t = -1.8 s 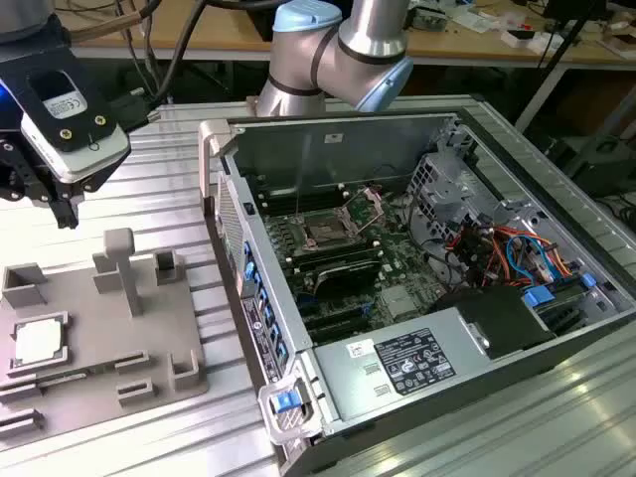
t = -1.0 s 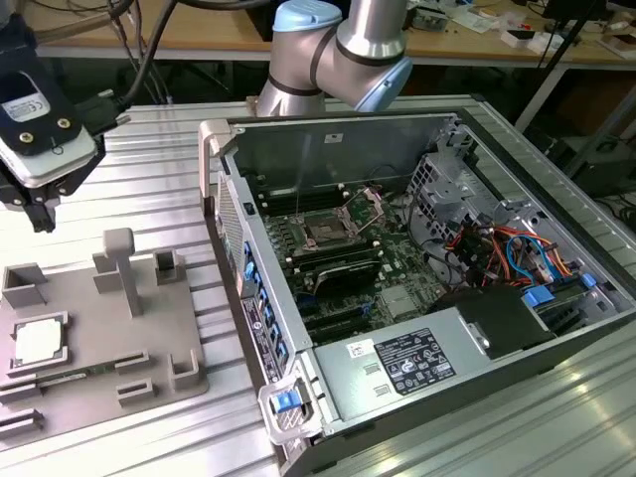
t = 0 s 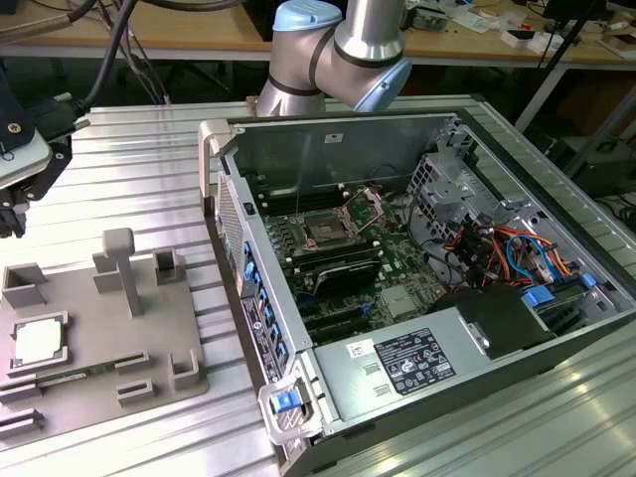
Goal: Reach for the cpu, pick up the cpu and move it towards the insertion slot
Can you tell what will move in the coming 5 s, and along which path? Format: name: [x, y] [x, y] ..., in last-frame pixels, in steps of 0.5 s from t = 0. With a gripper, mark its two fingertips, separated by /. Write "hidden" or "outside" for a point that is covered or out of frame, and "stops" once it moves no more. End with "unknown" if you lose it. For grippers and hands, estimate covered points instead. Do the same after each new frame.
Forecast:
gripper: [22, 229]/[20, 229] [38, 228]/outside [36, 234]/outside [30, 243]/outside [34, 252]/outside [35, 255]/outside [36, 255]/outside [36, 256]/outside [37, 258]/outside [43, 269]/outside [47, 276]/outside

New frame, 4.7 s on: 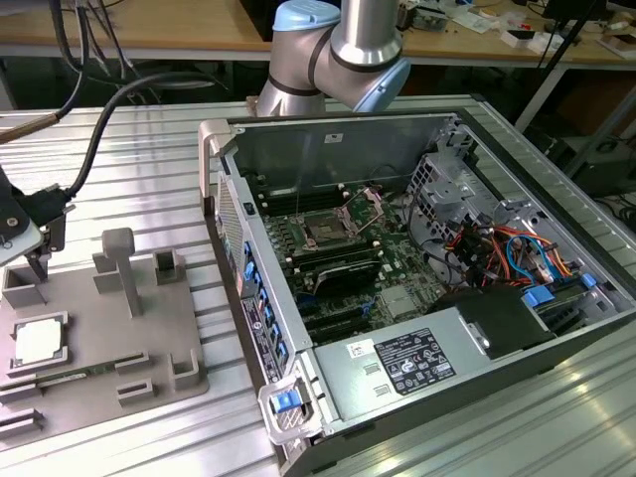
gripper: [44, 271]/outside [48, 281]/outside [51, 293]/outside [54, 299]/outside [58, 305]/[1, 318] [64, 310]/[1, 324] [69, 314]/[1, 329] [71, 320]/[4, 335] [74, 327]/[8, 343] [77, 334]/[12, 350] [76, 335]/[13, 350]

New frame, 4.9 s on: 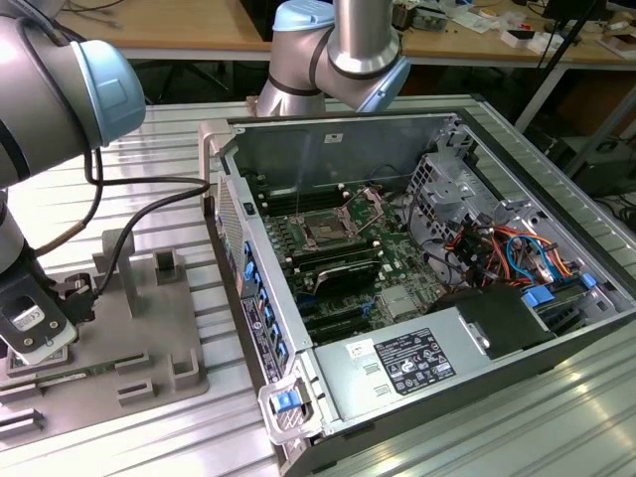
silver square CPU: [38, 341] [38, 341] [38, 340] [39, 340] [36, 336] [33, 333] [30, 328] [28, 325] [26, 323] stops
gripper: [77, 335]/[13, 350] [73, 337]/[18, 350] [70, 338]/[22, 349] [68, 337]/[23, 348] [66, 333]/[20, 344] [63, 330]/[17, 341] [60, 324]/[12, 335] [58, 321]/[10, 332] [58, 321]/[9, 332] [56, 318]/[7, 329] [55, 316]/[5, 327]

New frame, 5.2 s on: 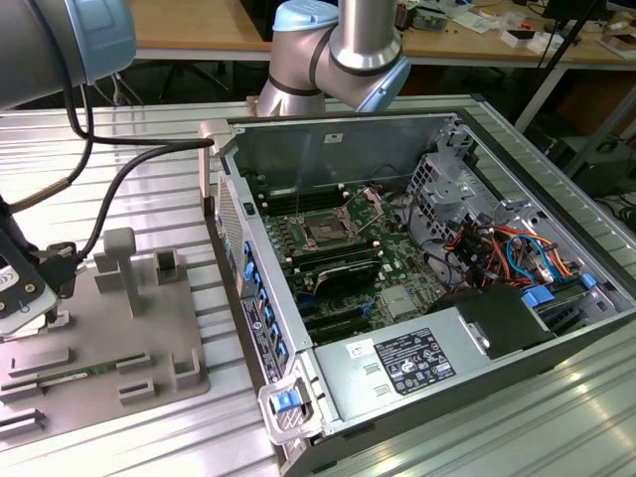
silver square CPU: [23, 319] [22, 317] [20, 315] [18, 312] [15, 309] [13, 305] [9, 301] [6, 297] [2, 291] [0, 284] [0, 276]
gripper: [54, 315]/[4, 326] [53, 313]/[3, 324] [52, 310]/[1, 321] [50, 308]/outside [48, 305]/outside [46, 302]/outside [44, 299]/outside [41, 294]/outside [38, 289]/outside [33, 280]/outside [29, 274]/outside

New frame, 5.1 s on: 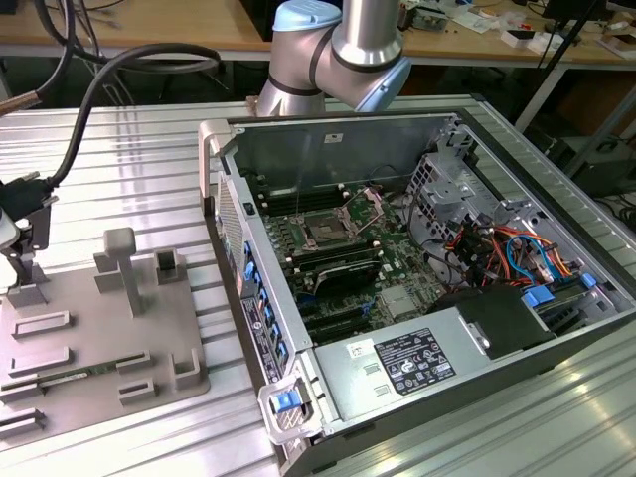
gripper: [28, 273]/outside [24, 267]/outside [20, 259]/outside [14, 250]/outside [9, 241]/outside [4, 233]/outside [3, 233]/outside [8, 232]/outside [22, 230]/outside [36, 228]/outside [54, 226]/outside

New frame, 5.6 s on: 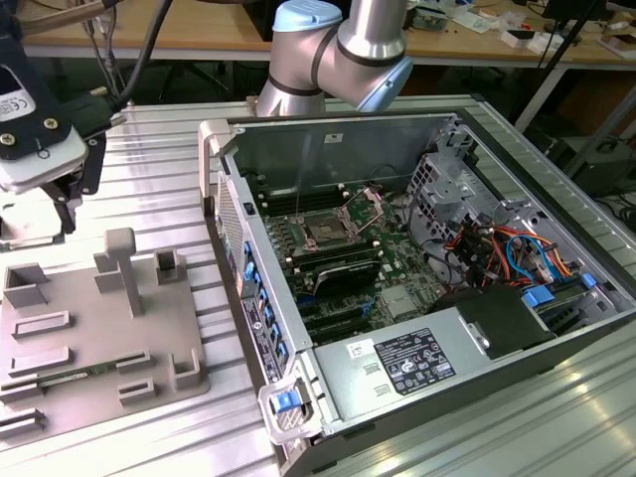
silver square CPU: [29, 223] [32, 219] [35, 215] [59, 212] [77, 209] [89, 208] [101, 206] [115, 204] [136, 202] [159, 199] [177, 197]
gripper: [72, 224]/[10, 233] [74, 221]/[11, 230] [74, 216]/[11, 225] [94, 213]/[34, 222] [114, 211]/[55, 219] [126, 209]/[69, 217] [133, 207]/[76, 215] [148, 205]/[92, 213] [175, 201]/[121, 208] [192, 199]/[140, 206] [207, 197]/[157, 203]

